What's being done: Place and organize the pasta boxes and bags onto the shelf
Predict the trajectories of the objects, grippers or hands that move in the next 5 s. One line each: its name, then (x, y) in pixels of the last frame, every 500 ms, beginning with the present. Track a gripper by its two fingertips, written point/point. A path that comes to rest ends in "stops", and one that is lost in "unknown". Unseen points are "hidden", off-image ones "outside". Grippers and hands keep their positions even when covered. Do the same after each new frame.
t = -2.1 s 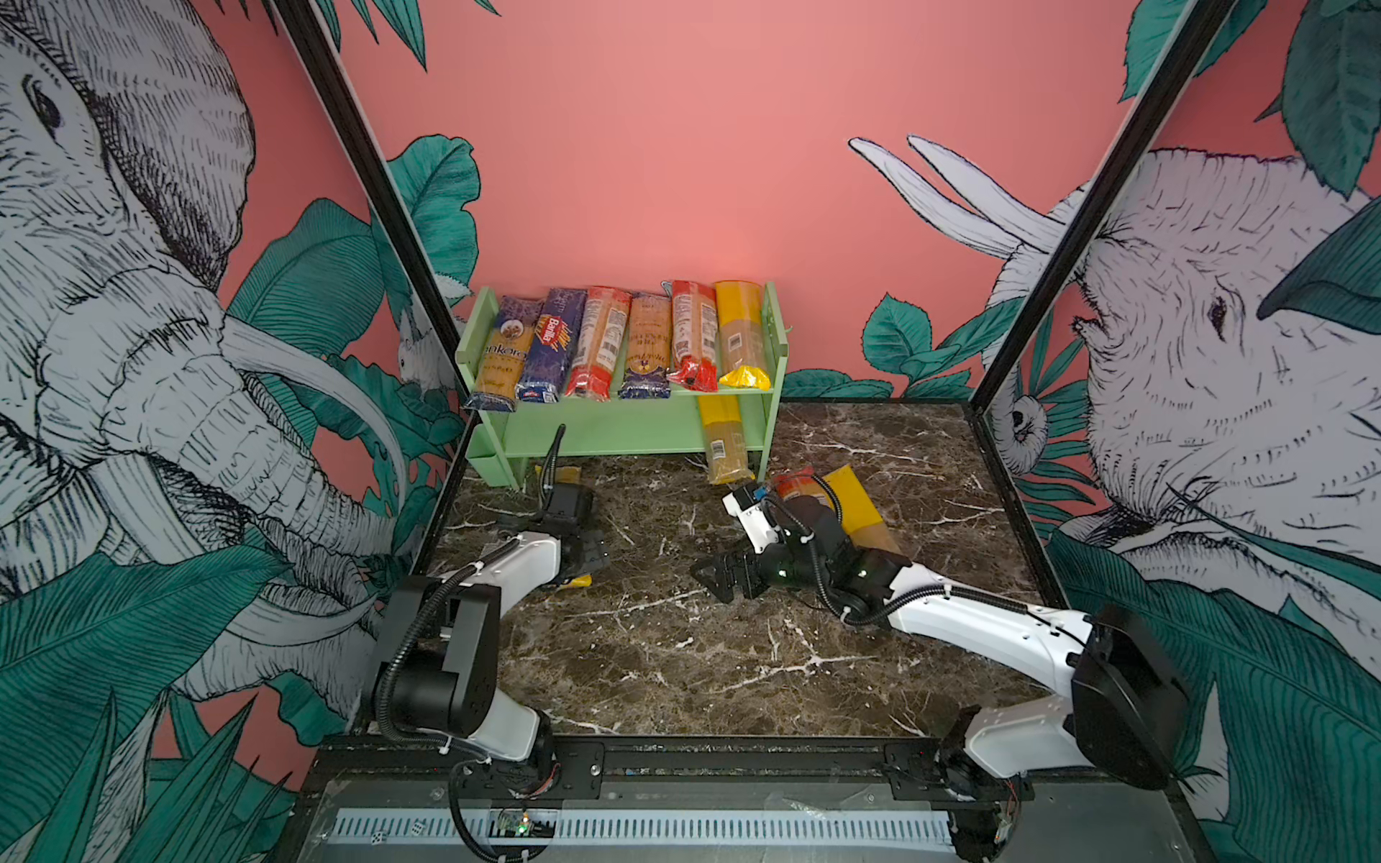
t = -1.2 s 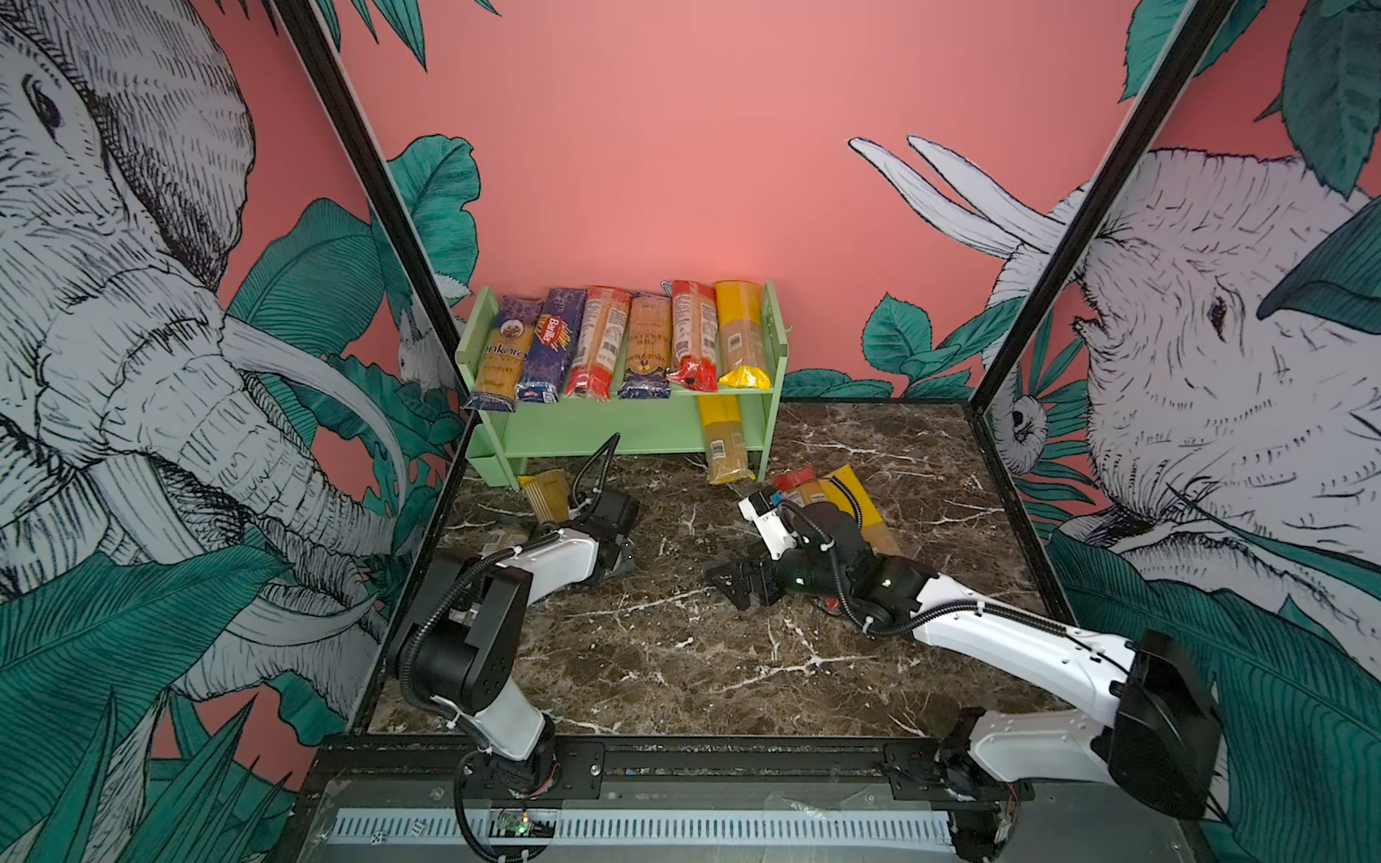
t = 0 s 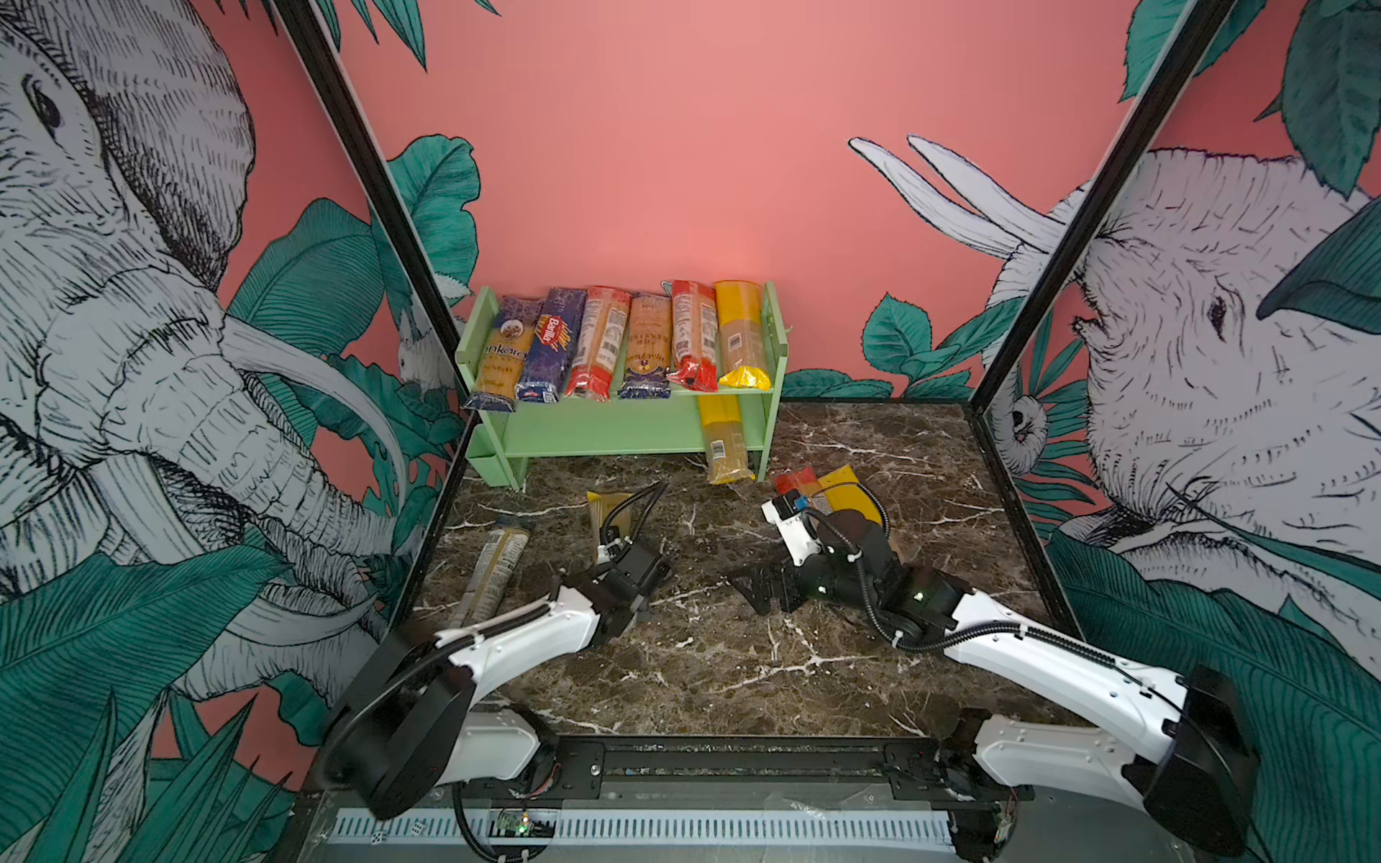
yellow spaghetti bag: (613, 548) (602, 544) (593, 539) (591, 521) (577, 496) (563, 471) (552, 448) (551, 437) stops
robot's left gripper: (605, 594)/(621, 592) (587, 601)/(603, 599) (578, 601)/(595, 601) (573, 583)/(590, 583) (587, 535)/(604, 537) (567, 507)/(583, 507) (546, 472)/(562, 471) (542, 468)/(558, 467) (538, 462)/(553, 461) (521, 442)/(554, 440) (516, 449)/(551, 445)
robot's right gripper: (728, 578)/(768, 552) (736, 577)/(778, 552) (738, 579)/(780, 554) (734, 569)/(776, 542) (732, 560)/(775, 531) (729, 542)/(773, 514) (729, 522)/(772, 498) (734, 517)/(778, 494) stops

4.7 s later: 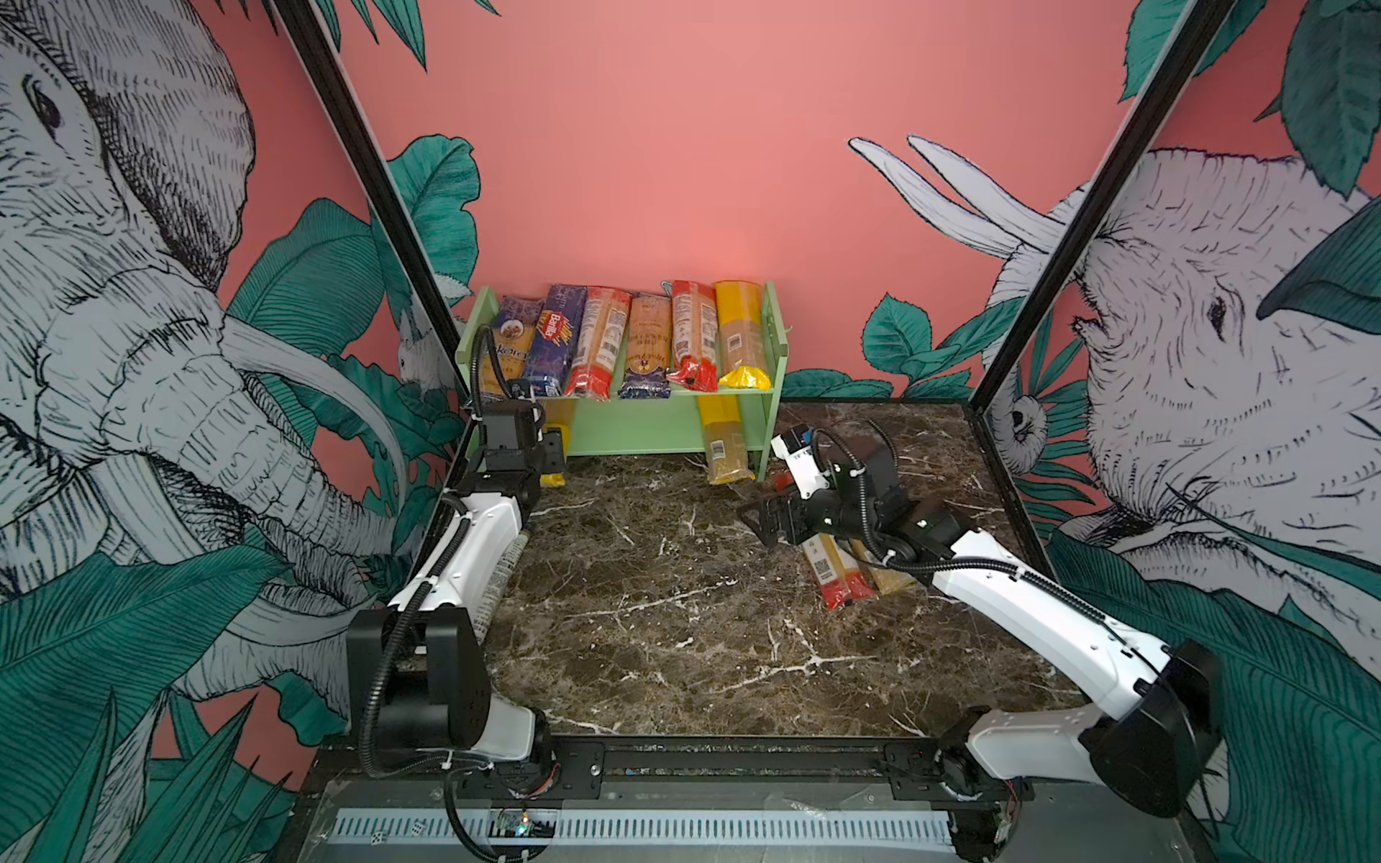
robot's left gripper: (517, 438)/(551, 436) (520, 456)/(554, 452) (526, 471)/(558, 467) (532, 466)/(549, 463) (526, 461)/(543, 459) (509, 463)/(545, 460) (480, 485)/(528, 474) (471, 593)/(524, 566) (450, 638)/(499, 597) (458, 633)/(487, 607) (503, 625)/(505, 623)
robot's right gripper: (738, 513)/(781, 491) (740, 517)/(781, 496) (743, 516)/(784, 496) (743, 516)/(785, 495) (743, 518)/(785, 498) (743, 519)/(785, 498) (745, 518)/(787, 497) (762, 538)/(800, 514) (780, 549)/(817, 523) stops

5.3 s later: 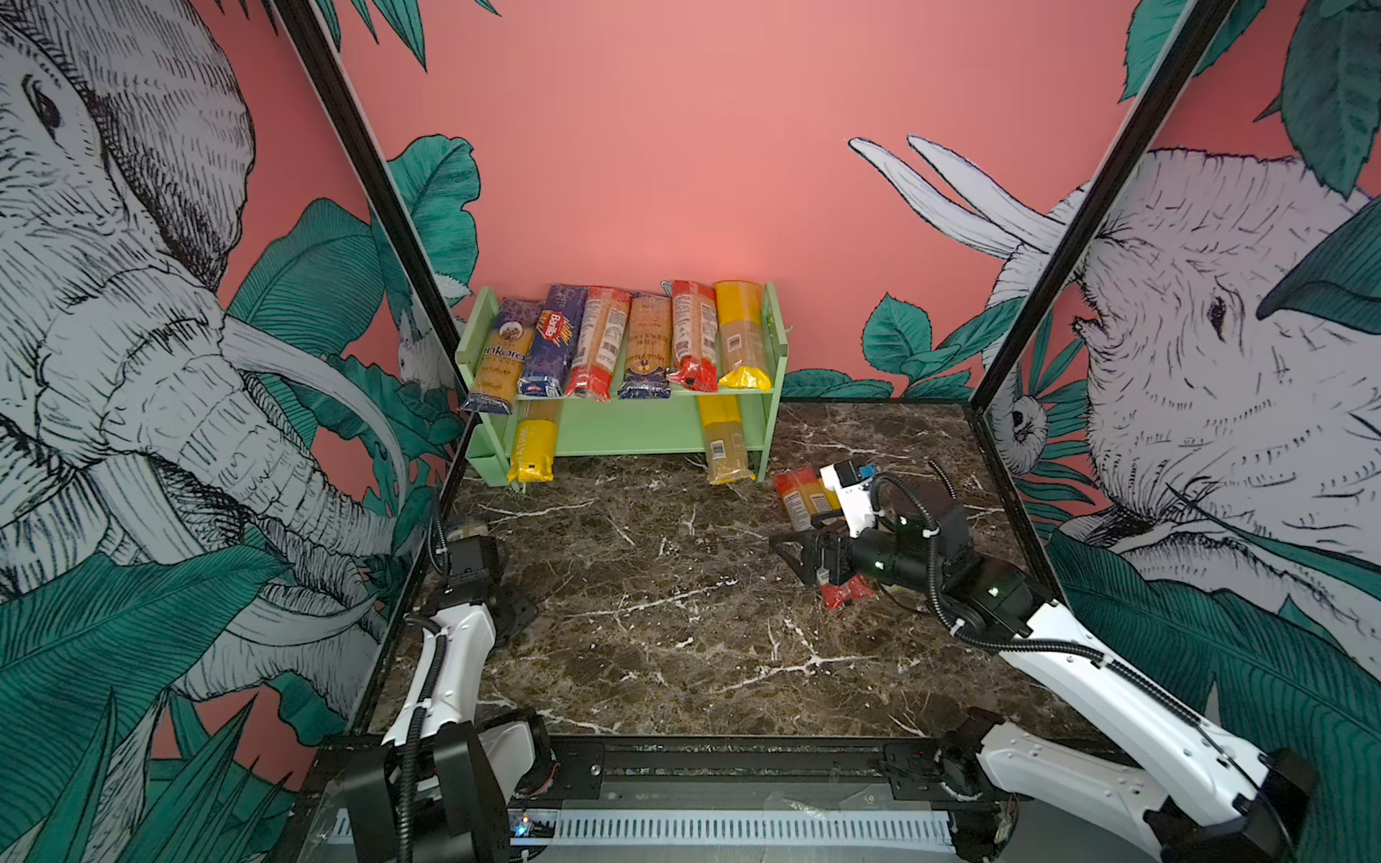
clear spaghetti bag with dark blue ends: (483, 578) (479, 580) (476, 580) (475, 580) (480, 580) (513, 576) (564, 570) (611, 558) (629, 554) stops
robot's left gripper: (492, 642)/(524, 614) (458, 643)/(508, 602) (457, 657)/(504, 618) (477, 638)/(490, 628) (494, 639)/(508, 627) (530, 640)/(545, 630) (568, 645)/(584, 637) (616, 620)/(632, 617) (603, 618)/(647, 611) (600, 614)/(648, 611) (589, 610)/(643, 610)

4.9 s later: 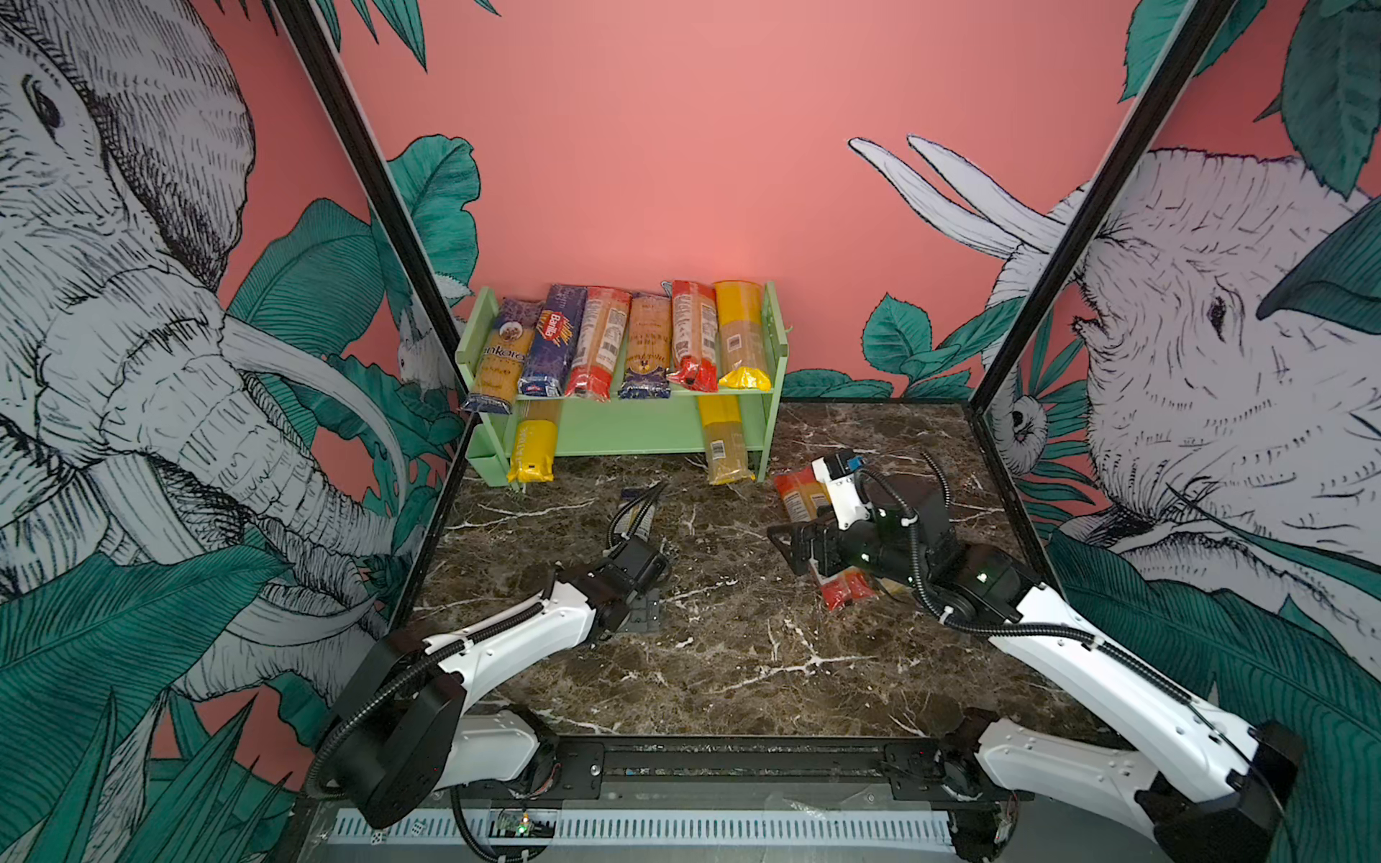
clear spaghetti bag with dark blue ends: (632, 554) (632, 554) (624, 551) (621, 562) (619, 591) (605, 575) (596, 521) (598, 478) (596, 445) (588, 434) (584, 426)
robot's left gripper: (591, 611)/(644, 610) (598, 598)/(648, 598) (611, 593)/(634, 590) (621, 595)/(637, 592) (607, 639)/(625, 639) (600, 617)/(620, 618) (572, 561)/(592, 563) (584, 512)/(602, 513) (585, 473)/(602, 473) (574, 462)/(591, 462) (570, 452)/(586, 452)

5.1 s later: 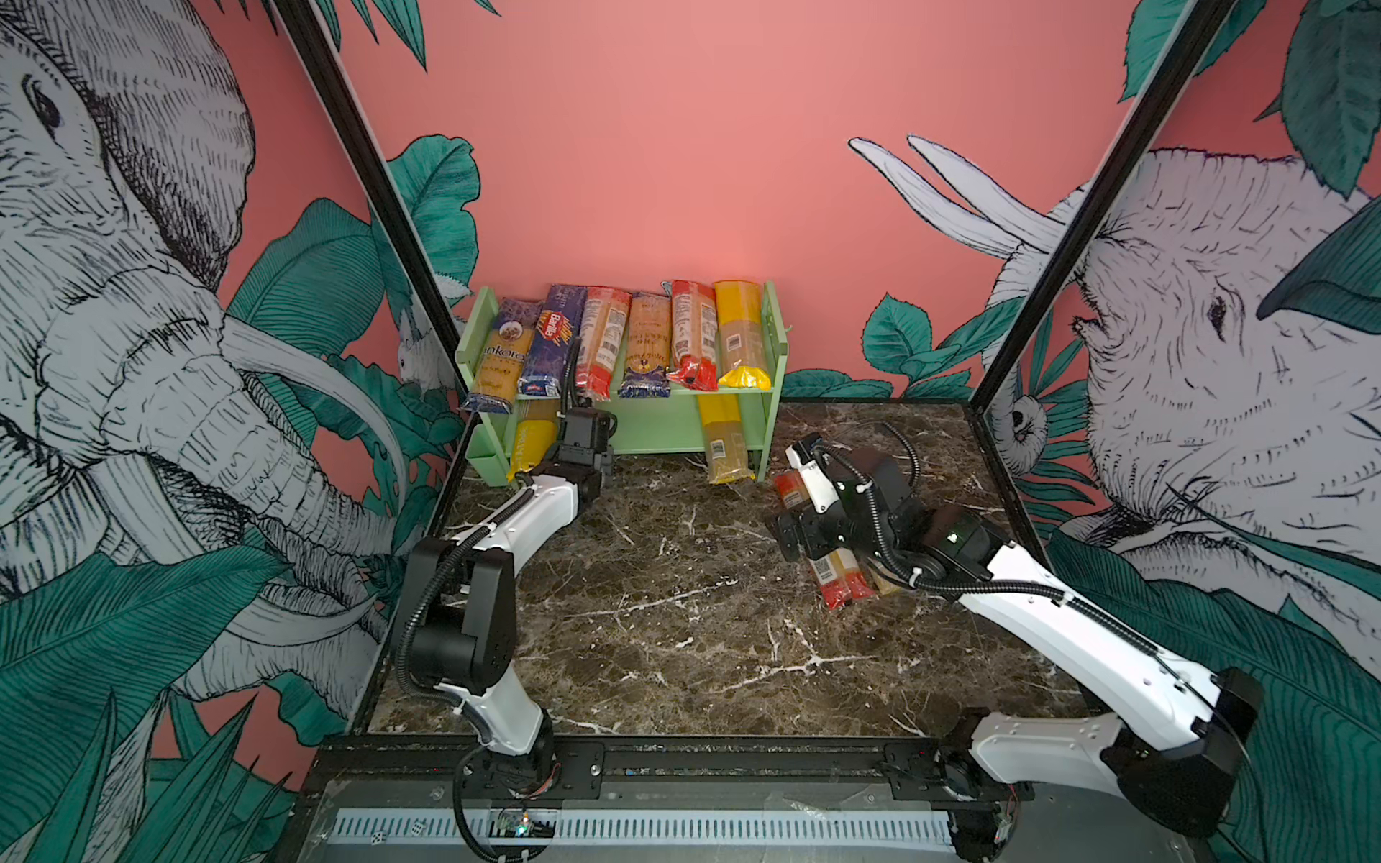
robot's left gripper: (569, 452)/(586, 452) (561, 449)/(588, 449) (557, 447)/(596, 444) (553, 448)/(596, 442) (576, 494)/(623, 490) (618, 534)/(673, 545) stops
robot's right gripper: (767, 521)/(820, 493) (766, 515)/(820, 488) (766, 515)/(820, 488) (778, 541)/(830, 515) (792, 577)/(845, 554) (810, 590)/(862, 580) (809, 580)/(860, 577) (800, 572)/(849, 572) (796, 581)/(844, 582) (796, 572)/(845, 572) (791, 569)/(833, 566)

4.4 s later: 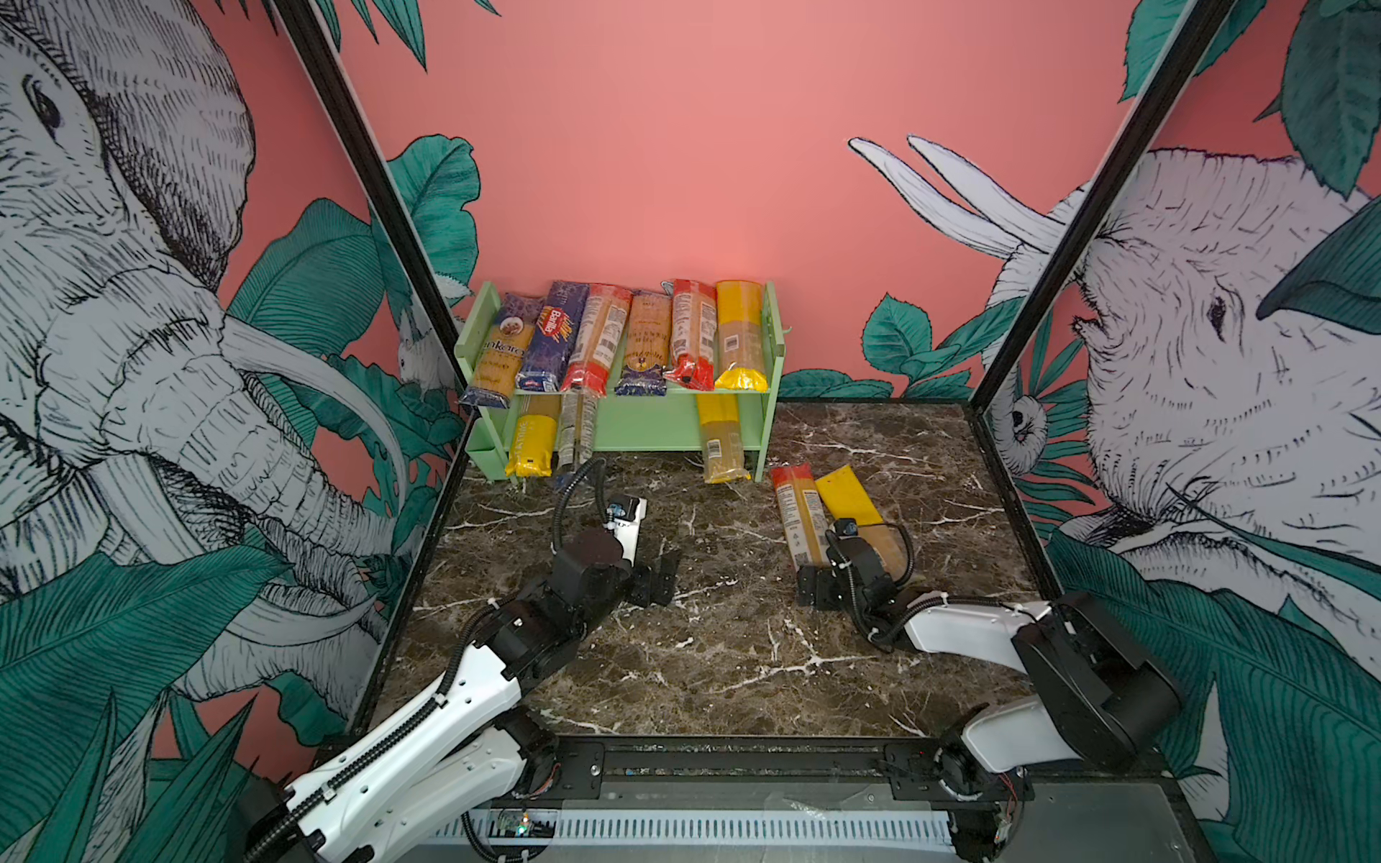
red spaghetti bag: (807, 529) (809, 544) (811, 559) (814, 574) (799, 590) (754, 584) (696, 541) (668, 474) (667, 437) (671, 423) (673, 417)
robot's left gripper: (625, 536)/(680, 553) (617, 538)/(673, 554) (608, 540)/(665, 556) (594, 548)/(653, 561) (574, 559)/(635, 567) (556, 567)/(619, 570) (540, 567)/(603, 567) (533, 567)/(597, 566) stops
robot's right gripper: (799, 576)/(848, 577) (791, 570)/(840, 567) (807, 565)/(816, 565) (821, 612)/(830, 611) (828, 641)/(837, 639) (783, 628)/(791, 623) (728, 584)/(737, 578) (694, 512)/(703, 508) (677, 475)/(685, 472) (685, 460)/(693, 458) (690, 446)/(699, 445)

